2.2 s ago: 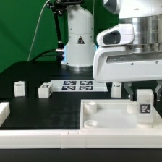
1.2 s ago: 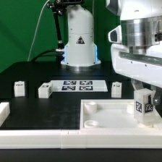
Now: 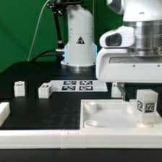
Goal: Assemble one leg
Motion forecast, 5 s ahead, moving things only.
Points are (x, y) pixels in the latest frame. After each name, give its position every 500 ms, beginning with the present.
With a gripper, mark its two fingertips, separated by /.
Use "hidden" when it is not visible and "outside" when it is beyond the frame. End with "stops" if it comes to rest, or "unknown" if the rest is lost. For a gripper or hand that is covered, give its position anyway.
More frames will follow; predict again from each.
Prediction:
gripper: (131, 101)/outside (130, 103)/(160, 100) (138, 102)/(152, 101) (140, 102)/(154, 103) (143, 101)/(155, 105) (148, 101)/(156, 105) (144, 99)/(159, 107) (139, 100)/outside (133, 103)/outside (138, 106)/outside (140, 106)/(158, 104)

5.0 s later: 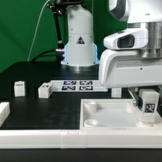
gripper: (140, 106)/(158, 104) (142, 106)/(155, 105) (139, 106)/(154, 106) (140, 105)/(152, 108) (145, 105)/(153, 108) (144, 103)/(160, 110) (138, 103)/outside (136, 102)/outside (135, 104)/outside (142, 104)/(156, 103) (141, 104)/(155, 103)

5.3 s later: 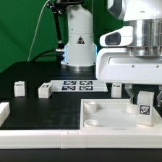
gripper: (139, 103)/(154, 104) (140, 102)/(151, 106) (145, 102)/(152, 106) (139, 101)/(161, 108) (138, 102)/outside (130, 105)/(161, 104) (139, 105)/(153, 104) (139, 104)/(154, 105) (140, 103)/(153, 106) (142, 103)/(149, 107) (141, 103)/(151, 108)

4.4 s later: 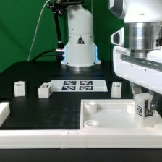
gripper: (141, 103)/(150, 107) (142, 103)/(150, 107) (132, 102)/(160, 109) (131, 104)/outside (130, 107)/(159, 105) (137, 106)/(151, 106) (138, 105)/(152, 107) (140, 105)/(152, 108) (142, 104)/(150, 109) (136, 103)/(156, 111) (132, 104)/(161, 109)

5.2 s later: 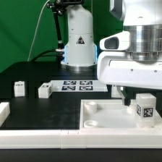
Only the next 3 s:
white table leg with tags: (145, 111) (145, 111) (144, 111) (143, 111) (139, 110) (135, 110) (133, 110)
white square tabletop: (121, 118) (121, 118) (120, 117) (119, 117) (116, 116) (112, 116) (109, 115)
gripper: (130, 105)/(161, 108) (130, 107)/(157, 107) (136, 107)/(150, 107) (136, 106)/(150, 108) (129, 105)/(141, 108) (121, 103)/(146, 110) (120, 102)/(147, 111)

